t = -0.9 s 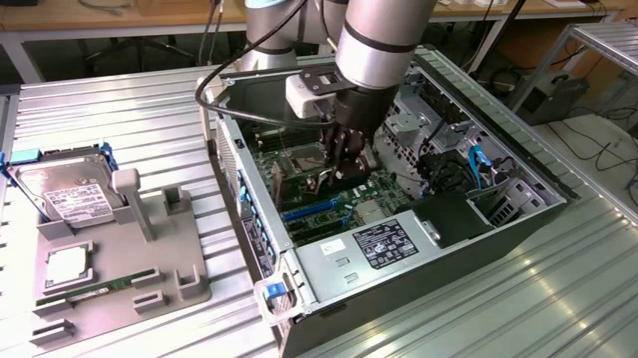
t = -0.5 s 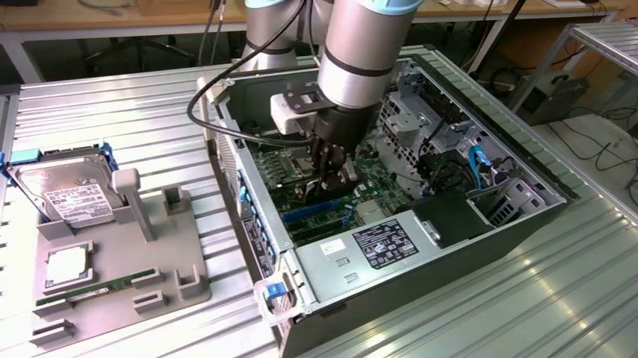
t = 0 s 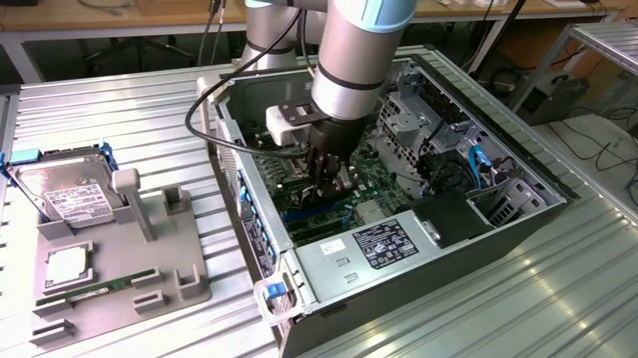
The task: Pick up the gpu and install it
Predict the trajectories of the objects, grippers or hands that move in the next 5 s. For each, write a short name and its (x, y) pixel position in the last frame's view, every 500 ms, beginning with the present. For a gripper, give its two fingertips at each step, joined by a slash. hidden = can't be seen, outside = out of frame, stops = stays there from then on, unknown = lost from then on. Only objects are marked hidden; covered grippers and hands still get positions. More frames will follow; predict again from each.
gripper: (315, 191)/(320, 199) (318, 190)/(322, 198) (319, 189)/(323, 197) (317, 191)/(321, 199) (313, 191)/(318, 200) (312, 193)/(317, 201) (312, 194)/(316, 202) (312, 194)/(316, 203) (312, 189)/(318, 201) (315, 179)/(319, 187) (314, 182)/(314, 183)

